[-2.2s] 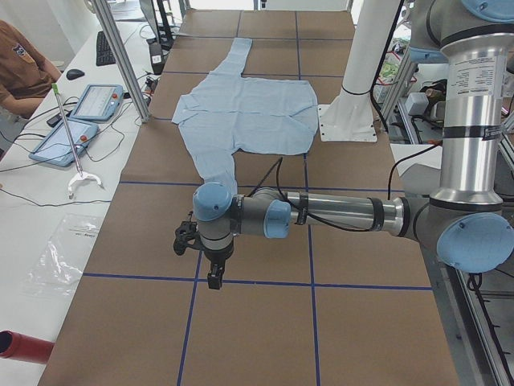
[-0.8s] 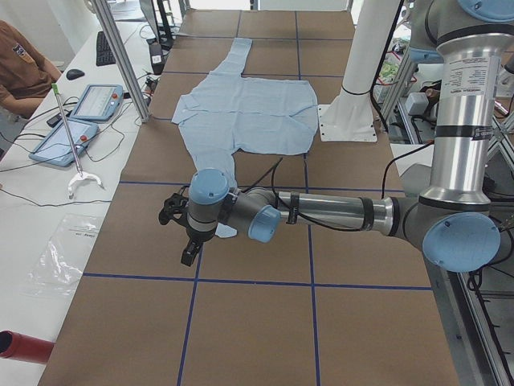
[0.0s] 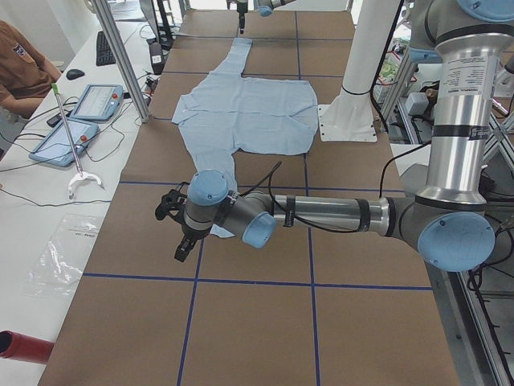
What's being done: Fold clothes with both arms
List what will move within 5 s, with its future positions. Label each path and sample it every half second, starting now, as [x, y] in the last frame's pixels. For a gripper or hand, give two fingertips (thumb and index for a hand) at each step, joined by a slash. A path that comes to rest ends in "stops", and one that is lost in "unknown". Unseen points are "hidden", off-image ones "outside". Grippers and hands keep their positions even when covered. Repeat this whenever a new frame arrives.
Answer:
hand on the left: outside outside outside outside outside [22, 84]/[27, 88] [33, 88]/[37, 92] [47, 93]/[50, 96] outside outside outside
hand on the right: outside outside outside outside outside [8, 84]/[2, 90] outside outside outside [141, 21]/[147, 18] [120, 30]/[125, 30]
robot's left gripper: [183, 256]/[199, 232] [182, 253]/[198, 229] [181, 251]/[197, 228] [180, 251]/[196, 227] [180, 250]/[196, 227] [179, 251]/[195, 227] [180, 254]/[196, 230] [182, 262]/[198, 238] [185, 269]/[200, 244] stops
robot's right gripper: [242, 35]/[241, 29] [243, 39]/[243, 33] [244, 41]/[244, 36] [243, 42]/[242, 38] [242, 41]/[242, 40] [238, 39]/[238, 39] [228, 36]/[228, 36] [220, 44]/[220, 44] [215, 61]/[215, 61] [215, 89]/[215, 89] [211, 118]/[212, 117]

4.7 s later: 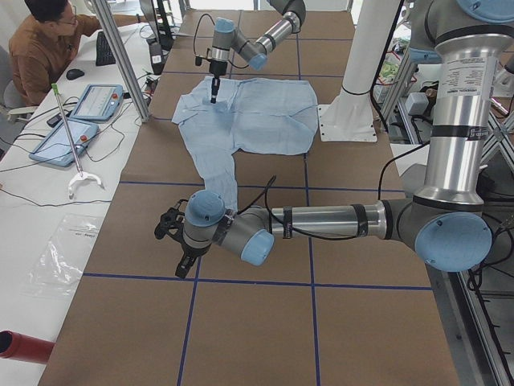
gray drinking bottle: hidden hidden [42, 58] [41, 61] [38, 67] [36, 72] [24, 48] [14, 27] [7, 12] [8, 14] [23, 39]
hand on the right: [141, 21]/[147, 18] [105, 37]/[109, 39] [68, 54]/[72, 59] [48, 62]/[51, 69] [43, 62]/[48, 67] [38, 62]/[45, 66] [25, 39]/[23, 38] [14, 21]/[8, 16] [9, 12]/[4, 8] [12, 16]/[9, 13] [25, 40]/[26, 40]
robot's left gripper: [184, 271]/[199, 246] [184, 271]/[198, 246] [180, 269]/[194, 244] [200, 257]/[207, 232] [214, 242]/[218, 221] [218, 233]/[222, 215] [219, 238]/[223, 220] [219, 239]/[222, 224] [219, 239]/[221, 226] [220, 236]/[221, 228] [220, 230]/[221, 228]
robot's right gripper: [213, 103]/[213, 103] [213, 126]/[213, 124] [217, 128]/[217, 120] [222, 108]/[221, 98] [226, 81]/[224, 72] [228, 71]/[225, 63] stops

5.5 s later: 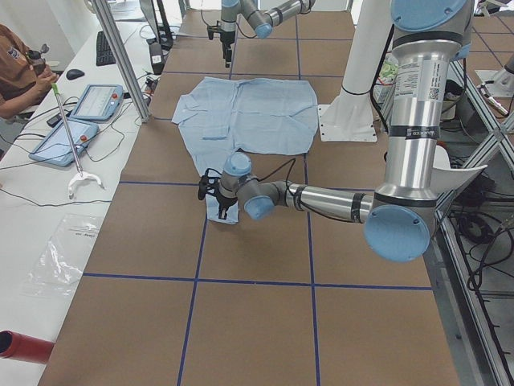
light blue long-sleeved shirt: [241, 125] [242, 122] [243, 118] stops
gray drinking bottle: [39, 68] [42, 69] [45, 71] [49, 73] [48, 56] [47, 43] hidden hidden hidden hidden hidden
hand on the left: [50, 75]/[57, 77] [50, 75]/[57, 77] [50, 74]/[58, 77] [51, 74]/[58, 77] [51, 55]/[59, 58] [54, 44]/[63, 47] [67, 53]/[74, 57] [72, 57]/[78, 60] outside outside outside
hand on the right: [40, 66]/[45, 70] [43, 65]/[49, 69] [45, 64]/[52, 68] [48, 63]/[56, 67] [51, 58]/[58, 62] [68, 48]/[73, 51] [119, 27]/[125, 26] [138, 18]/[145, 16] outside outside outside
robot's left gripper: [221, 214]/[221, 214] [214, 166]/[214, 166] [219, 103]/[219, 103] [221, 68]/[221, 68] [221, 65]/[221, 65] [230, 68]/[230, 68] [227, 70]/[227, 70] [229, 72]/[229, 70] [234, 79]/[231, 62] [240, 99]/[237, 82] [249, 116]/[248, 98]
robot's right gripper: [228, 68]/[225, 59] [230, 59]/[228, 51] [238, 49]/[236, 42] [241, 48]/[240, 40] [242, 46]/[240, 39] [242, 45]/[240, 39] [243, 45]/[241, 39] [243, 45]/[241, 40] [241, 46]/[240, 41] [249, 60]/[249, 55] [273, 79]/[274, 72]

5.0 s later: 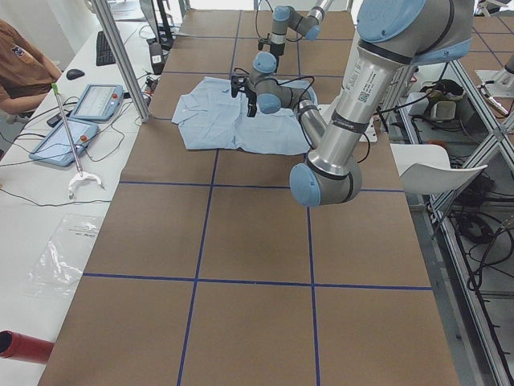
robot's left gripper: [249, 115]/[248, 98] [253, 115]/[253, 97] [254, 116]/[254, 99] [254, 117]/[254, 100] [253, 119]/[254, 101] [254, 122]/[254, 105] [274, 140]/[271, 124] [293, 151]/[290, 136] [298, 153]/[295, 142] [299, 155]/[296, 146] [302, 155]/[300, 148]
robot's right gripper: [273, 78]/[273, 72] [292, 84]/[292, 76] [301, 87]/[301, 80] [302, 87]/[302, 81] [302, 85]/[302, 83] [303, 83]/[303, 83] [302, 82]/[302, 82] stops

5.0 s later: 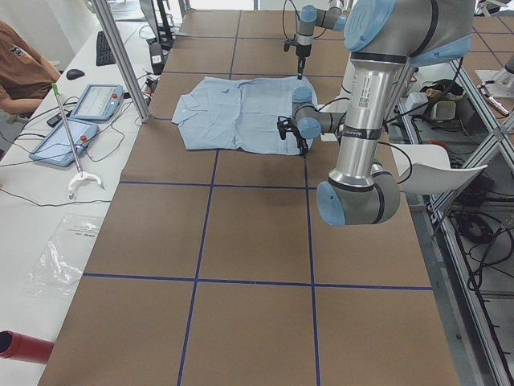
light blue long-sleeved shirt: [245, 115] [245, 114] [244, 114] [242, 113] [240, 112] [238, 112] [234, 111] [225, 112] [220, 112] [217, 111] [215, 111]
robot's left gripper: [302, 155]/[300, 148] [302, 153]/[301, 149] [302, 149]/[302, 149] [302, 148]/[302, 148] [297, 145]/[297, 145] [290, 143]/[290, 143] [282, 125]/[282, 125] [254, 117]/[254, 117] [224, 118]/[224, 118] [200, 125]/[200, 125] [192, 133]/[192, 133]
robot's right gripper: [300, 79]/[300, 79] [299, 79]/[299, 79] [296, 76]/[296, 76] [293, 73]/[293, 73] [288, 66]/[288, 66] [283, 60]/[283, 60] [273, 56]/[273, 56] [248, 54]/[248, 54] [229, 55]/[229, 55] [220, 57]/[220, 57] [210, 63]/[210, 63]

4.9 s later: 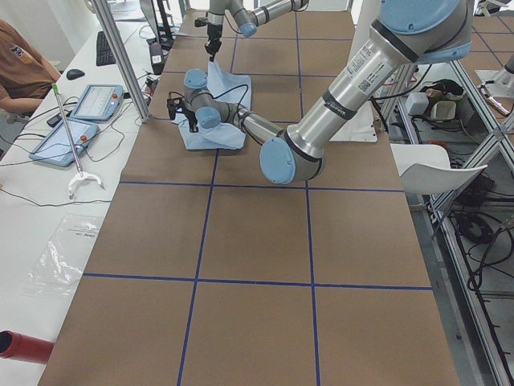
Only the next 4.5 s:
light blue long-sleeved shirt: [215, 111] [215, 112] [215, 113] [214, 114] [214, 114] [214, 114] [227, 106] [245, 95] [265, 90] [285, 85]
robot's left gripper: [193, 131]/[193, 131] [192, 137]/[191, 133] [193, 137]/[191, 122] [195, 133]/[193, 116] [196, 133]/[192, 115] [196, 135]/[193, 118] [196, 137]/[193, 120] [201, 137]/[198, 120] [209, 133]/[205, 115] [218, 128]/[215, 111]
robot's right gripper: [212, 61]/[212, 61] [207, 66]/[207, 66] [209, 70]/[215, 66] [232, 77]/[237, 72] [241, 80]/[246, 74] [244, 81]/[246, 79] [251, 76]/[251, 76] [279, 62]/[279, 62] [318, 60]/[318, 60] [331, 65]/[330, 64]

